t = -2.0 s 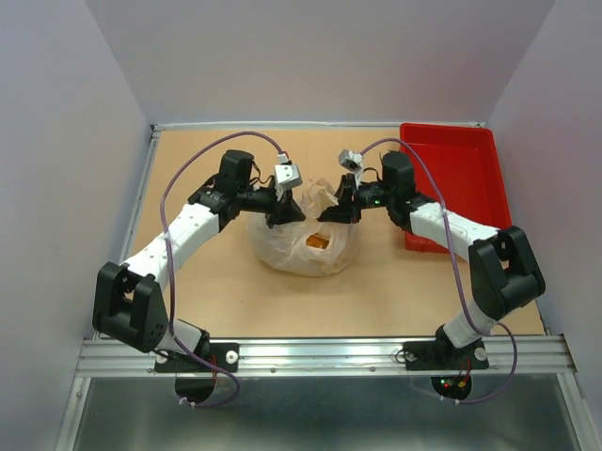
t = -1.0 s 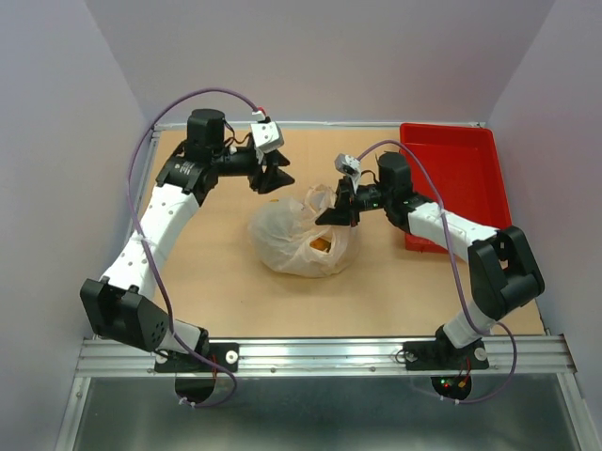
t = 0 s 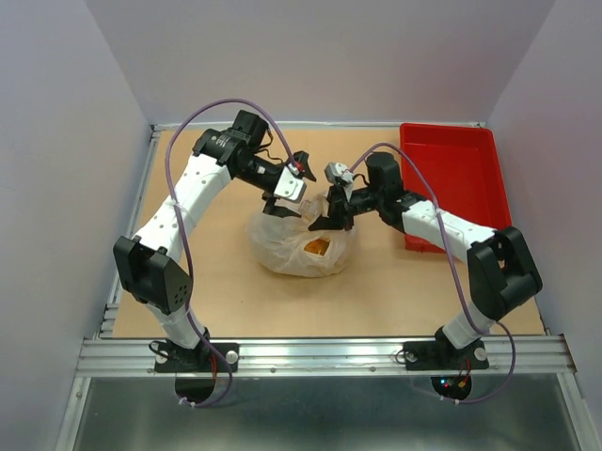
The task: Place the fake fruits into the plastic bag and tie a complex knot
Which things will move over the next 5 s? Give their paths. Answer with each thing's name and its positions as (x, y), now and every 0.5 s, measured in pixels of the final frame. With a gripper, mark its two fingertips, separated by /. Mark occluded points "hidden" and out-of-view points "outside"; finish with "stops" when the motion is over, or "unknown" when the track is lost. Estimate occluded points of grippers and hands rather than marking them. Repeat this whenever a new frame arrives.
robot's left gripper: (317, 182)/(303, 216) (317, 204)/(313, 212) (306, 202)/(306, 202) (316, 218)/(316, 218) (320, 234)/(320, 234) (314, 222)/(314, 222) (317, 209)/(317, 209) (320, 201)/(320, 201) (320, 209)/(320, 209) (325, 219)/(325, 219) (323, 215)/(323, 215)
robot's right gripper: (307, 228)/(307, 228) (306, 226)/(306, 226) (307, 222)/(307, 222) (304, 215)/(304, 215) (305, 212)/(305, 212) (309, 210)/(309, 210) (312, 199)/(312, 199) (312, 199)/(312, 199) (332, 196)/(340, 187) (340, 221)/(346, 216) (320, 243)/(320, 243)

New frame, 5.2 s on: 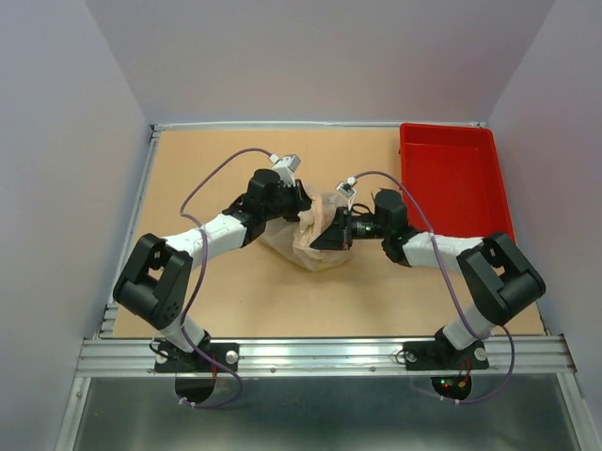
translucent plastic bag of fake fruit: (307, 231) (313, 233) (316, 235) (318, 237) (320, 239) (318, 240) (310, 245) (311, 247) stops
robot's left gripper: (320, 208)/(320, 208) (319, 219)/(319, 219) (321, 223)/(321, 223) (327, 222)/(327, 222) (325, 217)/(325, 217) (325, 215)/(325, 215) (327, 212)/(327, 212) (328, 224)/(328, 224) (337, 237)/(337, 237) stops
robot's right gripper: (309, 247)/(309, 247) (334, 225)/(334, 224) (325, 207)/(328, 206) (316, 215)/(323, 216) (337, 203)/(341, 206) (327, 232)/(329, 233) (300, 245)/(302, 246) (333, 212)/(332, 213) (315, 212)/(316, 214) (341, 211)/(342, 212) (333, 231)/(334, 231)

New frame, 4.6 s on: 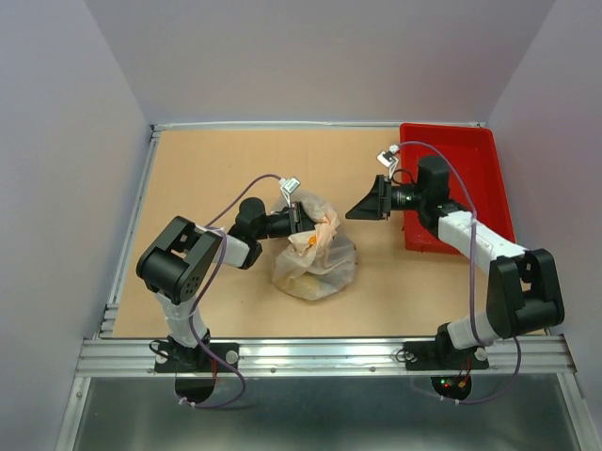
robot's right gripper: (345, 215)/(346, 215) (329, 235)/(330, 235) (321, 227)/(321, 227) (334, 224)/(336, 222) (342, 235)/(346, 233) (338, 243)/(341, 240) (335, 243)/(337, 242) (334, 240)/(335, 239) stops

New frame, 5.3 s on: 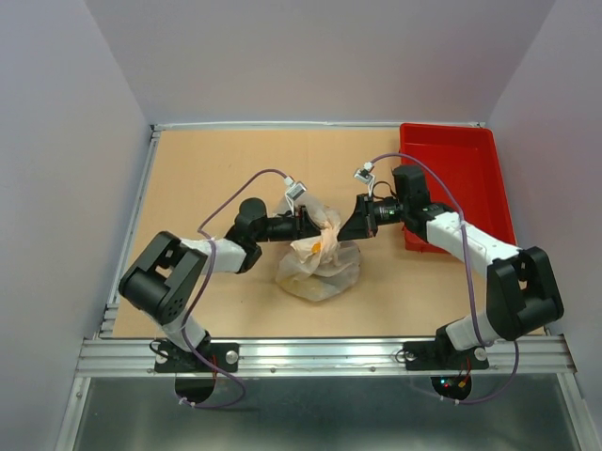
translucent plastic bag of fake fruit: (318, 251) (317, 250) (317, 250) (317, 250) (315, 247) (310, 242) (308, 240) (308, 237) (308, 237) (307, 236) (306, 231)
robot's left gripper: (335, 240)/(337, 243) (280, 204)/(288, 216) (303, 229)/(307, 247) (306, 230)/(308, 236) (268, 218)/(268, 218) (244, 235)/(244, 235) (238, 232)/(238, 232) (245, 230)/(245, 230) (243, 217)/(253, 229) (251, 218)/(260, 235) (246, 219)/(246, 219)
robot's right gripper: (333, 237)/(333, 237) (335, 235)/(335, 235) (337, 232)/(337, 232) (336, 233)/(336, 233) (347, 233)/(347, 233) (366, 232)/(366, 232) (372, 231)/(372, 231) (382, 225)/(392, 210) (358, 239)/(363, 213) (350, 230)/(351, 224) (354, 218)/(354, 218)

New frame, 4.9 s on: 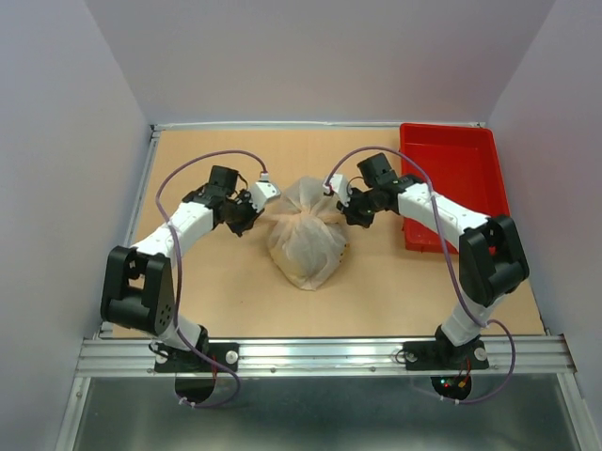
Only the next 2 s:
translucent plastic bag of fake fruit: (307, 232) (304, 226) (304, 220) (304, 213) (300, 212)
robot's left gripper: (251, 226)/(251, 226) (241, 220)/(241, 220) (238, 205)/(238, 205) (230, 204)/(235, 208) (191, 143)/(220, 157)
robot's right gripper: (352, 222)/(352, 222) (355, 218)/(355, 218) (355, 206)/(355, 206) (363, 211)/(366, 207) (375, 177)/(393, 163)

